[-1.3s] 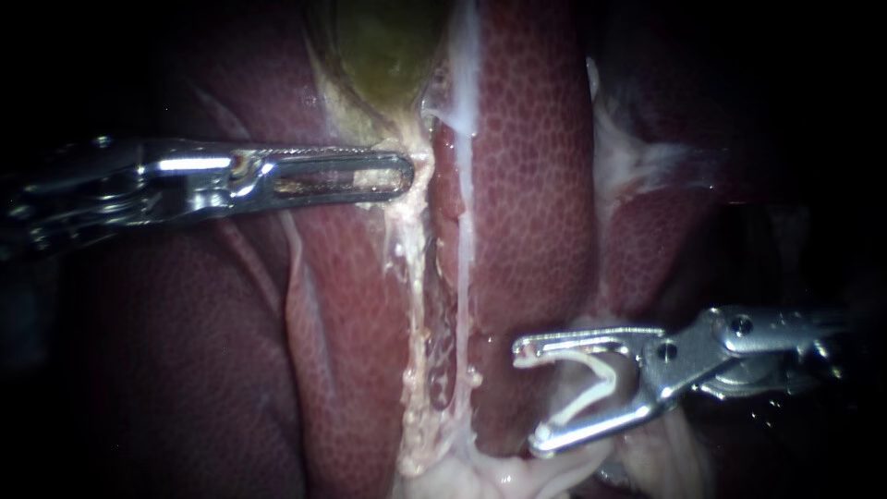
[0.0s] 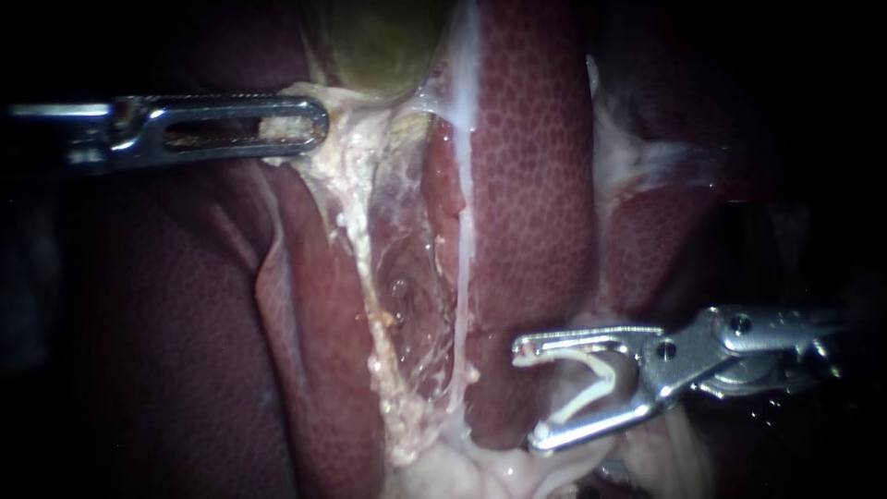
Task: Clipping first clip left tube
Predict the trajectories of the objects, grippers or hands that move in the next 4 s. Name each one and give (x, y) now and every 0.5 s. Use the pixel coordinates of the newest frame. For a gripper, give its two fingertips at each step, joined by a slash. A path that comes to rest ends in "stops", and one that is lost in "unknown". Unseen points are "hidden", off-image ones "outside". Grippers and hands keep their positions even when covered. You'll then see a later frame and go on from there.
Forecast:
cream-colored tissue tube: (370, 281) (371, 281) (371, 281) (370, 281) (369, 281) (366, 281) (358, 281) (351, 281) (348, 281)
white surgical clip: (578, 385) (529, 371) (481, 358) (453, 345) (431, 334) (408, 333) (382, 370) (358, 374) (346, 369)
right gripper: (514, 349)/(534, 444) (470, 337)/(483, 427) (426, 324)/(432, 411) (403, 312)/(403, 395) (385, 300)/(381, 380) (364, 299)/(358, 376) (331, 338)/(332, 418) (305, 345)/(309, 422) (292, 340)/(298, 414)

